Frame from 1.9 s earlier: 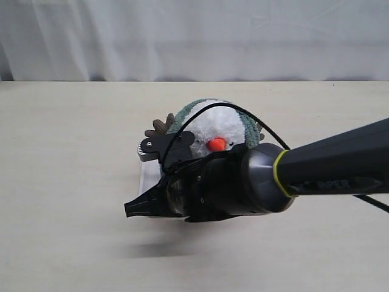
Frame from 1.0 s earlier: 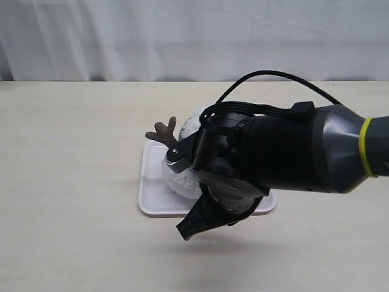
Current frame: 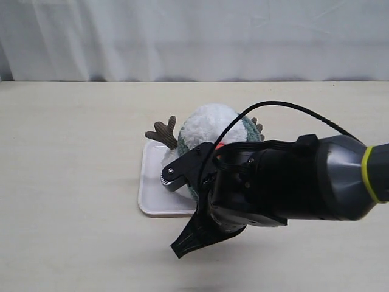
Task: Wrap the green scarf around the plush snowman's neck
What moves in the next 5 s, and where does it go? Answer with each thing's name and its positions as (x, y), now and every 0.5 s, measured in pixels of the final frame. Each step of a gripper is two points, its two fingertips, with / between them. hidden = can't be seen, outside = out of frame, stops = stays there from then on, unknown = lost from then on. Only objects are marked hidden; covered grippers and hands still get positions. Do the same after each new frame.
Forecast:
green knitted scarf: (215, 163) (215, 163) (215, 165) (215, 165) (215, 165) (215, 165) (215, 165) (213, 167) (210, 177) (210, 180) (210, 181)
robot's right gripper: (215, 222)/(217, 220) (215, 235)/(219, 232) (217, 212)/(256, 188) (247, 176)/(288, 164) (250, 174)/(284, 167) (242, 190)/(271, 177) (250, 183)/(266, 177) (253, 184)/(255, 184) (234, 200)/(235, 200) (235, 217)/(237, 217) (231, 216)/(233, 215)

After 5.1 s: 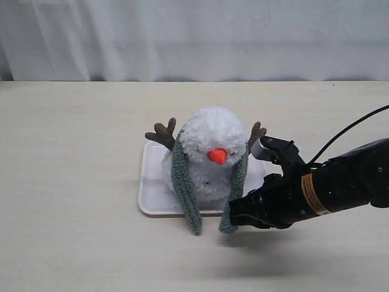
green knitted scarf: (210, 181) (210, 178) (211, 178) (211, 178) (210, 177) (207, 176) (204, 174) (216, 170) (221, 173) (228, 179) (224, 179)
white rectangular tray: (206, 178) (206, 178) (206, 178) (206, 178) (206, 178) (206, 178) (206, 178) (206, 178) (206, 178) (211, 183) (213, 184)
robot's right gripper: (231, 216)/(233, 216) (227, 215)/(243, 213) (193, 237)/(225, 226) (172, 226)/(207, 210) (173, 223)/(196, 212) (177, 220)/(179, 219) (162, 205)/(164, 204) (202, 174)/(204, 172) (230, 202)/(232, 200) (236, 222)/(237, 220) (222, 225)/(238, 209)

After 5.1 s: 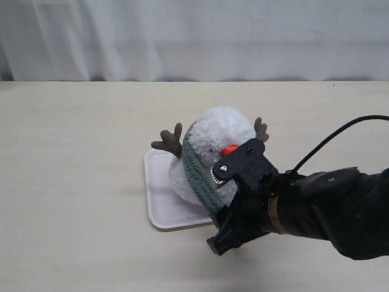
robot's right gripper: (214, 220)/(242, 196) (239, 225)/(274, 203) (234, 203)/(268, 186) (230, 226)/(262, 207) (266, 219)/(300, 197) (251, 216)/(281, 195) (253, 212)/(257, 209) (242, 210)/(244, 209) (224, 225)/(233, 223) (198, 232)/(232, 222) (192, 217)/(214, 211)

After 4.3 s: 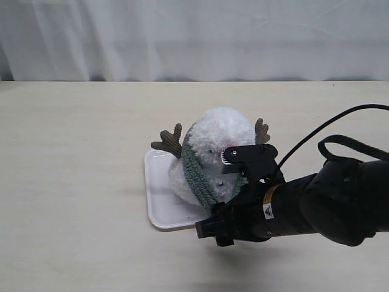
robot's right gripper: (209, 228)/(243, 219) (193, 231)/(225, 220) (222, 236)/(224, 234) (229, 241)/(234, 238) (244, 252)/(281, 230) (222, 263)/(261, 234) (283, 228)/(294, 209) outside outside stops

